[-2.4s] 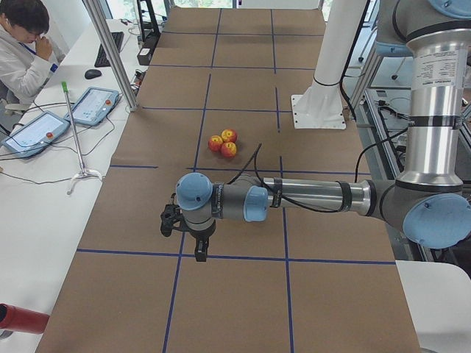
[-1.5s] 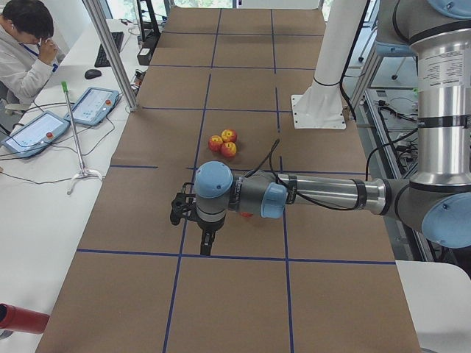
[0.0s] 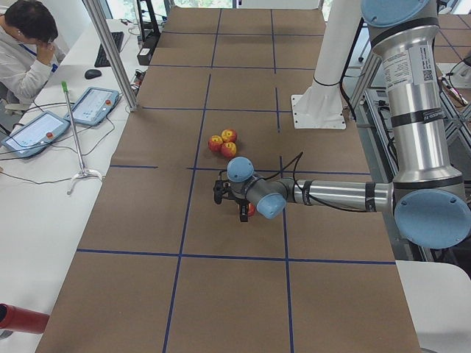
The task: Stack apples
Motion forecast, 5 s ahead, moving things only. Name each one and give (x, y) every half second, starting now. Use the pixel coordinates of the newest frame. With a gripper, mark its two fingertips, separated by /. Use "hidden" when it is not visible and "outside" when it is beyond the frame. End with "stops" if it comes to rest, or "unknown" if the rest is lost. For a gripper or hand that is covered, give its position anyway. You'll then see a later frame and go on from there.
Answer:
red-yellow apple: (247, 209) (247, 209) (245, 203) (242, 194) (239, 184) (233, 162) (227, 141) (225, 133) stops
robot's left gripper: (245, 218)/(246, 198) (247, 216)/(249, 196) (248, 216)/(250, 197) (248, 218)/(249, 199) (238, 189)/(239, 175) (225, 143)/(225, 131) (226, 139)/(225, 128) (228, 143)/(227, 132) stops

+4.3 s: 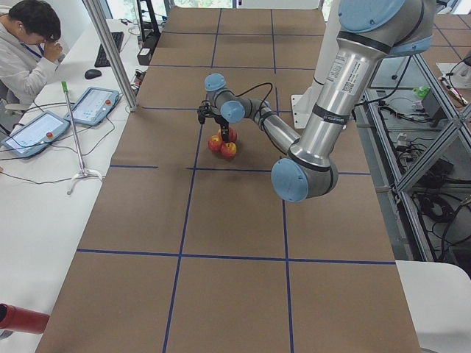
robot's left gripper: (227, 142)/(228, 131) (228, 143)/(228, 130) (229, 140)/(229, 126) (225, 142)/(227, 127) (217, 172)/(222, 155) (208, 222)/(217, 200) (215, 257)/(221, 231) (211, 260)/(217, 233) (210, 262)/(216, 235) stops

